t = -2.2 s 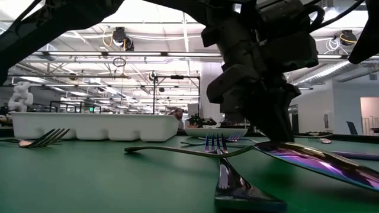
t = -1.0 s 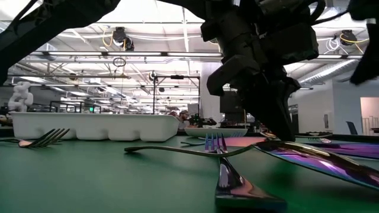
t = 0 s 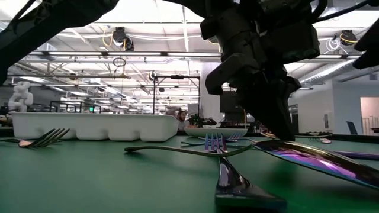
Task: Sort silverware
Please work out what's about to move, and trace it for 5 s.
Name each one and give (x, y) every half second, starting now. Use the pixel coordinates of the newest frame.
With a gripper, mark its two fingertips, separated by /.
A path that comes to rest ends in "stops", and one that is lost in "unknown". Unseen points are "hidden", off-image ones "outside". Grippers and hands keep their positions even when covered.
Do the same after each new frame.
robot's left gripper: (288, 142)/(288, 142) (288, 142)/(288, 142) (278, 145)/(277, 145) (282, 142)/(272, 146) (291, 141)/(281, 146) (281, 151)/(275, 153) (277, 160)/(273, 162) (285, 147)/(281, 149) (289, 143)/(285, 145) (289, 143)/(286, 145) (292, 135)/(288, 137)
robot's right gripper: (357, 52)/(357, 67) outside outside (363, 113)/(357, 118) (364, 114)/(358, 119) (361, 113)/(356, 118) (353, 122)/(351, 126) (346, 144)/(346, 142) (317, 150)/(320, 146) (317, 157)/(318, 155) (318, 157)/(318, 156)

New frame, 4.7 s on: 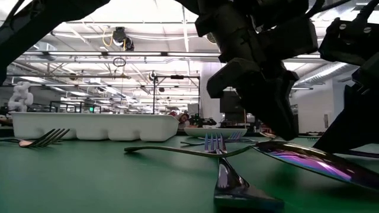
iridescent knife: (302, 147) (302, 147) (300, 144) (298, 140) (296, 136) (296, 133) (296, 133) (287, 117) (189, 95) (162, 77) (135, 60)
robot's left gripper: (291, 137)/(288, 139) (294, 134)/(289, 136) (298, 135)/(284, 143) (290, 143)/(277, 151) (294, 142)/(285, 148) (290, 145)/(288, 146) (291, 144)/(289, 146) (276, 124)/(274, 126) (185, 103)/(181, 103) (144, 59)/(140, 58) (112, 51)/(110, 51)
robot's right gripper: (318, 156)/(318, 156) (318, 157)/(318, 157) (318, 158)/(319, 157) (317, 146)/(317, 146) (304, 138)/(304, 138) (299, 134)/(300, 134) (312, 128)/(313, 126) (326, 63)/(326, 68) (328, 63)/(328, 68) (326, 60)/(326, 65) (318, 56)/(319, 60)

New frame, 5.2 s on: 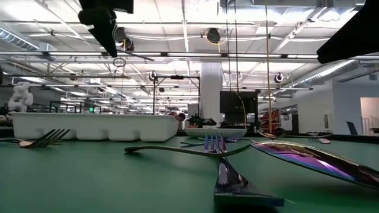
iridescent knife: (124, 53) (91, 80) (81, 80) (82, 84) (88, 94) (86, 102) (81, 107) hidden hidden hidden hidden
robot's left gripper: (115, 57)/(115, 57) (86, 78)/(82, 78) (84, 83)/(79, 83) (86, 87)/(82, 87) (94, 95)/(90, 95) (79, 107)/(75, 106) (81, 112)/(77, 111) (98, 114)/(87, 113) (108, 105)/(95, 105) (141, 81)/(131, 82) (155, 74)/(151, 66)
robot's right gripper: (316, 56)/(318, 61) (315, 57)/(316, 61) (303, 64)/(306, 66) (288, 75)/(293, 72) (275, 75)/(280, 70) (273, 77)/(278, 71) (273, 77)/(278, 71) (274, 80)/(280, 74) (275, 80)/(280, 74) (279, 80)/(283, 73) (292, 85)/(292, 81)

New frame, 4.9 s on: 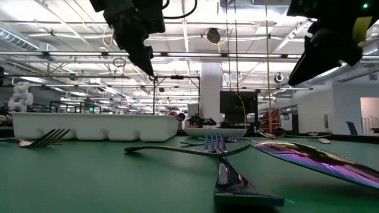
iridescent spoon: (258, 155) (258, 155) (258, 155) (258, 155) (258, 155) (258, 155) (258, 155) (258, 155) (259, 155) (262, 149) (248, 98)
iridescent fork: (230, 172) (230, 172) (230, 172) (230, 172) (230, 172) (230, 172) (230, 172) (230, 172) (230, 173) (231, 172) (237, 166)
robot's left gripper: (150, 75)/(147, 69) (158, 70)/(152, 59) outside (221, 1)/outside (256, 74)/(251, 66) (209, 129)/(192, 131) (234, 92)/(221, 91) (222, 116)/(204, 133) (214, 142)/(197, 164) (208, 156)/(205, 160) (228, 87)/(228, 87)
robot's right gripper: (290, 84)/(291, 79) (314, 87)/(312, 87) (295, 72)/(292, 74) (265, 29)/(263, 32) (317, 42)/(313, 42) (313, 41)/(310, 41) (308, 38)/(305, 38) stops

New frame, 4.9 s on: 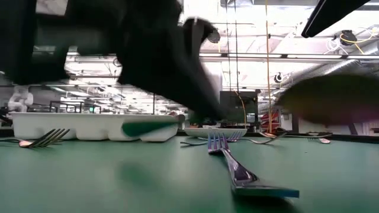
iridescent spoon: (261, 111) (198, 44) (160, 3) hidden (191, 2) (192, 2) (202, 4) (207, 5) (193, 6) (152, 29) (115, 73)
robot's left gripper: (222, 118)/(221, 118) outside outside outside outside outside outside outside outside (153, 28)/(153, 28) (114, 80)/(114, 80)
robot's right gripper: (307, 37)/(304, 37) (305, 28)/(302, 28) outside outside outside outside outside outside outside outside outside

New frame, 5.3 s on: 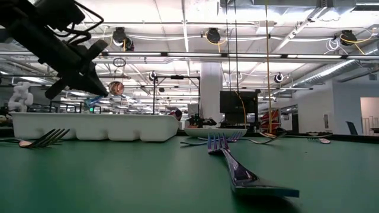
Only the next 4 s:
robot's left gripper: (108, 95)/(108, 95) (110, 111)/(110, 111) (114, 126)/(114, 126) (119, 125)/(122, 123) (122, 119)/(128, 114) (139, 81)/(143, 75) (133, 56)/(135, 50) (96, 62)/(95, 57) (40, 107)/(33, 104)
robot's right gripper: outside outside outside outside outside outside outside (239, 1)/(239, 1) (227, 20)/(227, 20)

